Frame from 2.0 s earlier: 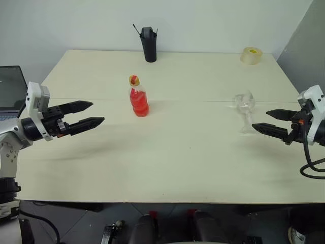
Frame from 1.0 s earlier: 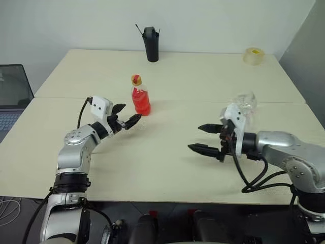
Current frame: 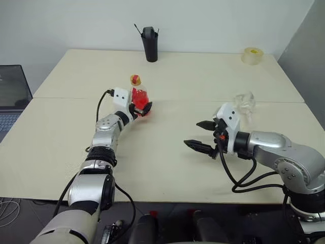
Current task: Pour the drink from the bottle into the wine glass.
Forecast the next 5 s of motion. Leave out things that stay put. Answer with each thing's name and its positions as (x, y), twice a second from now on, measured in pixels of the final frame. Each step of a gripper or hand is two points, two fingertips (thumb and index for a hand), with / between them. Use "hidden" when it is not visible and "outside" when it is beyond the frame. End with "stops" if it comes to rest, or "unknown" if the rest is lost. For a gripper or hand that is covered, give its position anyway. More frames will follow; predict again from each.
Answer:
red drink bottle: (140, 99) (144, 99) (148, 99) (167, 124) (178, 130) (181, 132) (180, 132) (180, 131) (182, 131) (186, 131) (187, 131)
yellow and red bottle cap: (135, 80) (139, 80) (143, 80) (166, 104) (180, 111) (183, 114) (183, 114) (182, 113) (185, 113) (190, 113) (191, 113)
left gripper: (135, 96)/(152, 102) (139, 95)/(156, 101) (143, 95)/(159, 99) (173, 123)/(180, 131) (185, 129)/(192, 138) (187, 131)/(193, 140) (186, 130)/(192, 139) (186, 129)/(192, 138) (188, 129)/(194, 138) (191, 129)/(197, 139) (193, 129)/(199, 138)
right gripper: (196, 124)/(183, 141) (200, 112)/(185, 129) (204, 101)/(187, 116) (206, 100)/(187, 115) (193, 100)/(174, 114) (192, 103)/(182, 108) (187, 104)/(180, 110) (188, 107)/(177, 115) (188, 107)/(181, 116) (190, 98)/(187, 115) (193, 88)/(187, 111)

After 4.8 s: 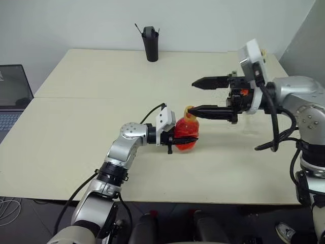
red drink bottle: (187, 131) (187, 131) (188, 130) (188, 131) (186, 132) (189, 131) stops
yellow and red bottle cap: (190, 113) (191, 112) (192, 112) (193, 114) (190, 113) (192, 112) stops
right gripper: (191, 84)/(187, 111) (194, 94)/(185, 112) (197, 103)/(183, 112) (193, 107)/(187, 115) (185, 107)/(183, 119) (186, 95)/(181, 116) (191, 91)/(180, 113) (191, 94)/(179, 112) (207, 101)/(196, 119) (200, 101)/(190, 121) (193, 98)/(182, 116)

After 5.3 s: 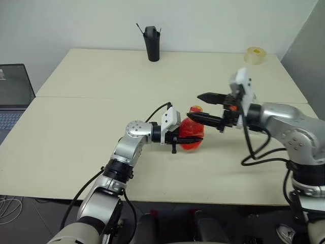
red drink bottle: (191, 131) (191, 131) (191, 131) (191, 131) (191, 131) (191, 131) (191, 131) (194, 134) (196, 138) (194, 142) (192, 138)
yellow and red bottle cap: (196, 112) (194, 113) (195, 112) (196, 112) (195, 112) (195, 112) (196, 112) (200, 115) (203, 119) (211, 113) (236, 100)
left gripper: (197, 130)/(203, 139) (196, 130)/(202, 139) (197, 129)/(203, 138) (197, 129)/(203, 138) (197, 129)/(203, 138) (197, 129)/(203, 138) (197, 129)/(203, 138) (200, 133)/(206, 143) (203, 138)/(207, 148) (200, 142)/(204, 152) (198, 137)/(202, 147)
right gripper: (197, 97)/(186, 114) (214, 104)/(204, 124) (194, 96)/(180, 112) (194, 98)/(180, 111) (198, 102)/(185, 116) (197, 105)/(186, 118) (194, 105)/(187, 113) (196, 110)/(192, 119) (196, 114)/(197, 124) (204, 108)/(204, 118) (231, 94)/(228, 103)

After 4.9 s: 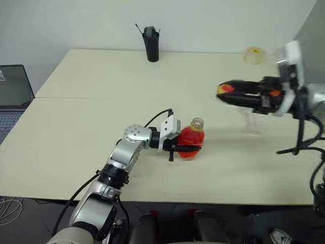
red drink bottle: (191, 138) (194, 135) (195, 134) (173, 116) (130, 105) (117, 106) stops
yellow and red bottle cap: (225, 91) (279, 137) (282, 155) hidden hidden (280, 157) stops
left gripper: (198, 138)/(202, 148) (200, 134)/(204, 144) (200, 133)/(205, 143) (173, 112)/(184, 121) (124, 102)/(140, 105) (109, 102)/(127, 103) (105, 105)/(128, 107) (103, 115)/(127, 117) (134, 124)/(151, 137) (174, 122)/(186, 142) (176, 124)/(187, 143)
right gripper: (219, 85)/(216, 95) (278, 131)/(273, 135) (291, 148)/(274, 144) (232, 121)/(215, 133) (190, 112)/(173, 127) (178, 113)/(163, 128) (176, 113)/(161, 128) (179, 112)/(165, 127) (227, 102)/(210, 112) (258, 100)/(251, 105) (247, 110)/(241, 116)

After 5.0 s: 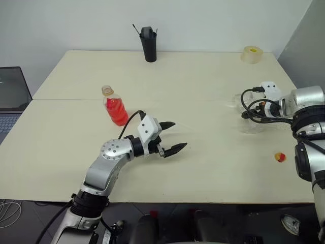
clear wine glass: (246, 111) (244, 112) (243, 112) (242, 112) (241, 112) (203, 67) (178, 92) (187, 99) (202, 115) (196, 114) (190, 114)
left gripper: (176, 124)/(187, 143) (176, 123)/(189, 142) (175, 126)/(188, 145) (173, 129)/(186, 147) (172, 131)/(185, 149) (165, 123)/(179, 141) (148, 112)/(164, 127) (151, 110)/(166, 126) (152, 111)/(166, 127) (148, 113)/(161, 129) (143, 116)/(157, 131)
right gripper: (247, 110)/(241, 116) (246, 112)/(241, 118) (242, 110)/(238, 116) (239, 108)/(234, 113) (242, 110)/(238, 115) (206, 75)/(201, 78) (182, 95)/(177, 98) (191, 105)/(185, 108) (202, 121)/(196, 124) (197, 120)/(190, 123) (191, 120)/(184, 122)
human hand: outside outside outside (7, 104)/(19, 97) (20, 115)/(30, 109) outside outside outside outside outside outside

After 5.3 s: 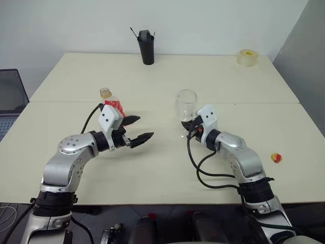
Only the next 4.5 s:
red drink bottle: (115, 106) (115, 106) (115, 106) (115, 106) (115, 106) (117, 105) (120, 98) (147, 79) (164, 73) (166, 76)
left gripper: (141, 117)/(154, 133) (137, 116)/(151, 129) (119, 118)/(137, 127) (101, 114)/(122, 119) (101, 106)/(122, 111) (110, 99)/(129, 103) (113, 94)/(129, 96) (144, 75)/(156, 82) (161, 67)/(171, 78) (171, 67)/(174, 81)
right gripper: (188, 119)/(181, 122) (188, 119)/(174, 127) (205, 111)/(191, 126) (205, 93)/(193, 112) (196, 85)/(184, 106) (194, 87)/(182, 109) (221, 90)/(207, 110) (240, 106)/(219, 121) (240, 108)/(215, 124) (237, 105)/(212, 121)

